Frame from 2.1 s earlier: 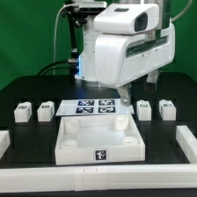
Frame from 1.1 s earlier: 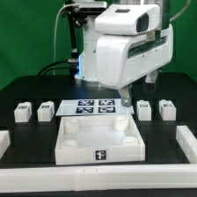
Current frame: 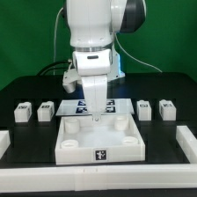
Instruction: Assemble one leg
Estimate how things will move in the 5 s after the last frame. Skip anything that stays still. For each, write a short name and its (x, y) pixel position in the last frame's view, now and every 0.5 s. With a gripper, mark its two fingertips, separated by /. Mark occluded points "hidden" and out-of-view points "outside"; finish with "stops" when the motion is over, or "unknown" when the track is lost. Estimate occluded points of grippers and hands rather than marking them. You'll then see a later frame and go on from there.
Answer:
white square tabletop: (100, 140) (100, 140) (100, 138) (112, 140) (131, 143) (146, 147) (147, 149) stops
gripper: (96, 119)/(94, 107) (96, 124)/(95, 115) (95, 120)/(95, 119) (95, 120)/(95, 119) (115, 121)/(115, 120) (136, 128)/(136, 126) (137, 131)/(137, 130) (138, 135)/(135, 127) (138, 138)/(134, 124) (138, 133)/(135, 120) (154, 98)/(164, 90)

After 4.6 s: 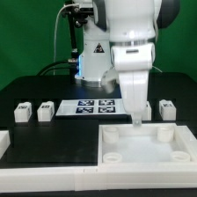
white table leg with tags: (167, 110) (167, 110) (167, 110) (167, 110) (167, 110) (167, 110) (167, 110) (167, 110) (169, 110) (172, 110) (168, 106)
gripper: (138, 125)/(137, 113) (157, 95)/(170, 88) (155, 94)/(180, 89) (161, 95)/(190, 93) (159, 93)/(188, 92) (157, 94)/(184, 94) (159, 99)/(185, 99) (158, 108)/(184, 109) (163, 108)/(181, 109) (166, 109)/(177, 109) (162, 105)/(174, 105)

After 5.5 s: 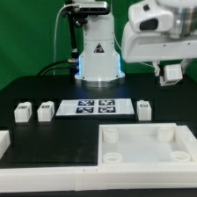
white table leg with tags: (171, 75) (174, 79) (180, 71) (186, 76) (185, 88) (184, 103) (182, 123) (182, 131) (183, 137) stops
gripper: (162, 79)/(176, 78) (166, 77)/(179, 75) (172, 64)/(188, 62) (175, 70)/(191, 68) (174, 83)/(191, 81) (172, 96)/(189, 95) (171, 120)/(188, 118) (171, 126)/(188, 124) (172, 134)/(189, 132) (172, 136)/(188, 133) (162, 138)/(195, 134)

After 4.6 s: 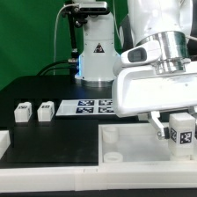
gripper: (172, 136)/(188, 134) (162, 139)/(195, 134) (162, 135)/outside (164, 119)/outside (165, 126)/outside (168, 130)/outside (172, 129)/(190, 127) (173, 127)/(190, 132) (181, 126)/(190, 135) (173, 126)/outside (165, 130)/outside

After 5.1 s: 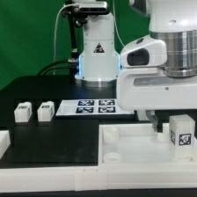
gripper: (164, 131)/outside (169, 133)/(195, 131) (173, 131)/(191, 134) (176, 130)/(185, 137) (179, 129)/(188, 139) (169, 129)/outside (165, 132)/outside (174, 132)/(193, 133) (179, 131)/(191, 137) (184, 130)/(190, 138) (173, 129)/outside

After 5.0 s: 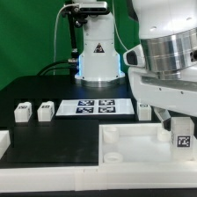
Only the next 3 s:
gripper: (173, 129)/outside (164, 134)/outside (168, 135)/outside (174, 133)/(192, 136) (179, 131)/(186, 138) (184, 130)/(183, 139) (184, 126)/(183, 144)

